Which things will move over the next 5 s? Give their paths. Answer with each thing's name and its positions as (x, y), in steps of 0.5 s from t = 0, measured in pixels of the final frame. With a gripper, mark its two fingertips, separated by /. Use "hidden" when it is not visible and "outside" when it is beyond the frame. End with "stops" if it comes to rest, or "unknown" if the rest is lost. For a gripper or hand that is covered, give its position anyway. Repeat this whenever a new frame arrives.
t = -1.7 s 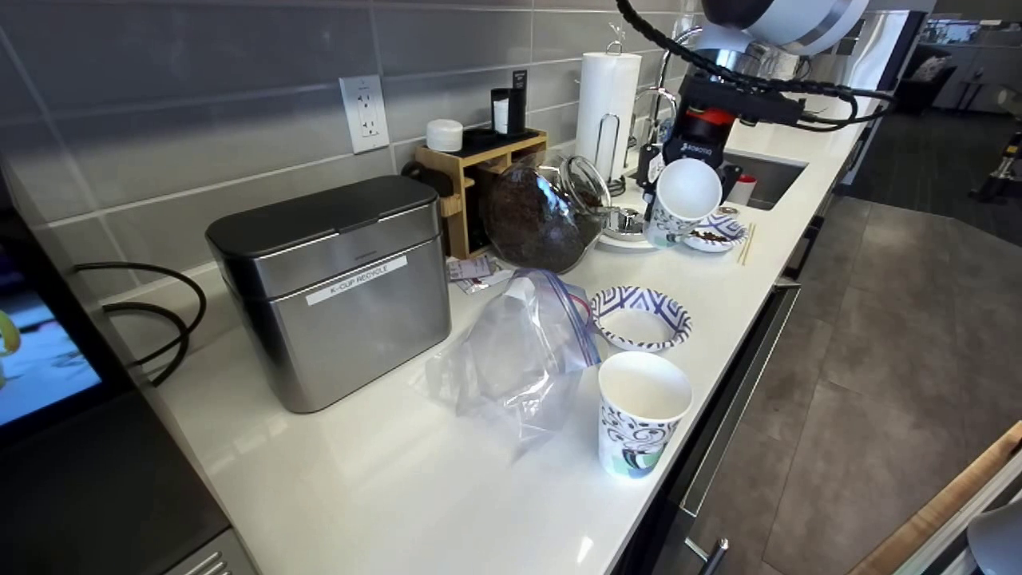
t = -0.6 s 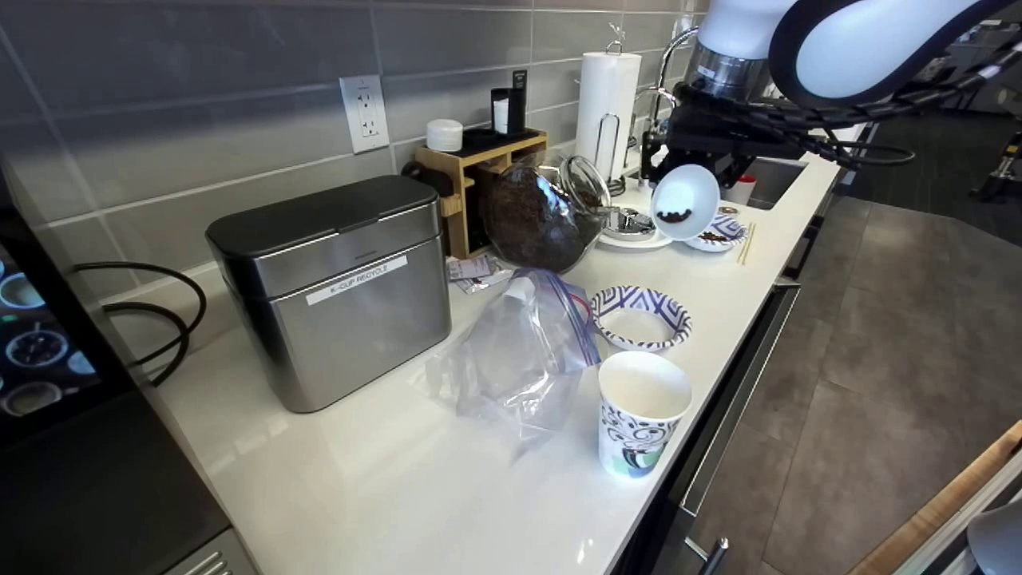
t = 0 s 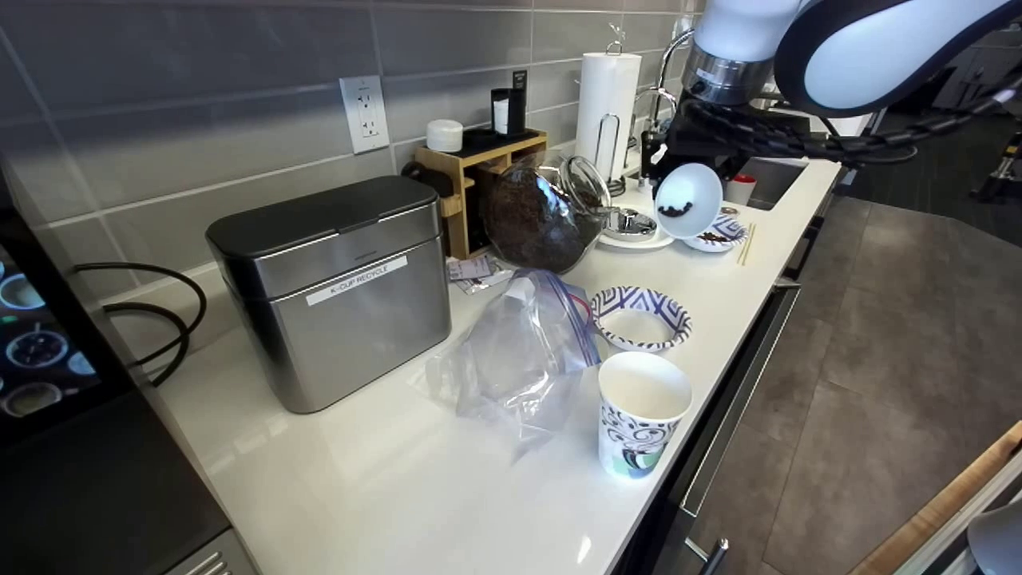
patterned paper cup: (688, 200) (689, 193) (691, 186) (693, 179) (698, 172) (701, 168) hidden hidden (676, 170) (685, 183) (701, 212)
dark coffee beans: (675, 211) hidden hidden hidden (636, 320) stops
gripper: (694, 196)/(656, 195) (697, 174)/(658, 177) (712, 161)/(670, 164) (715, 146)/(672, 148) (718, 134)/(673, 138) (724, 125)/(679, 131) (728, 115)/(682, 122) (727, 113)/(681, 120) (690, 143)/(651, 141) (689, 171)/(656, 163) (692, 234)/(661, 223)

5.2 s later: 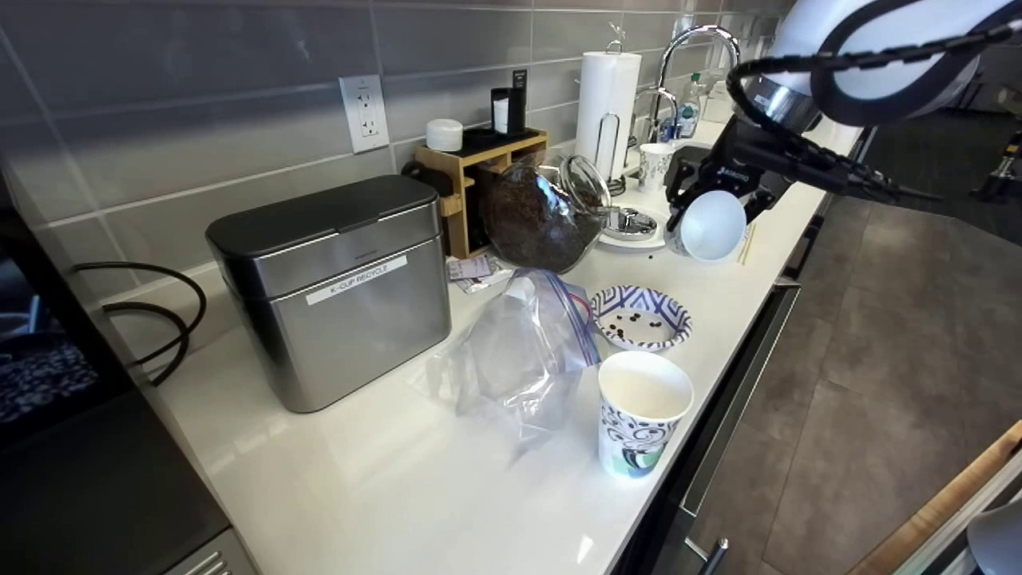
patterned paper cup: (707, 225) (719, 211) (728, 198) (733, 206) (739, 222) (736, 238) (734, 253) (730, 261) (726, 265) stops
gripper: (702, 241)/(668, 230) (720, 218)/(685, 205) (721, 224)/(686, 211) (729, 236)/(693, 221) (744, 256)/(707, 241) (740, 273)/(704, 258) (740, 287)/(706, 271) (738, 293)/(705, 278) (735, 297)/(701, 283) (742, 297)/(694, 277) (743, 291)/(692, 270)

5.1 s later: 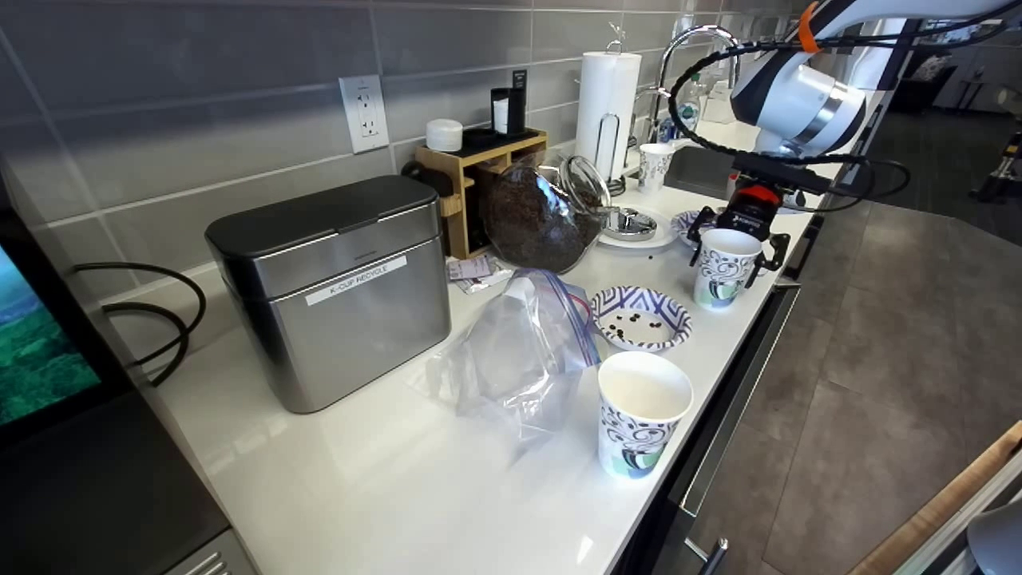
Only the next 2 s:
gripper: (747, 288)/(695, 268) (761, 265)/(709, 254) (750, 221)/(701, 212) (766, 178)/(724, 169) (766, 146)/(738, 142)

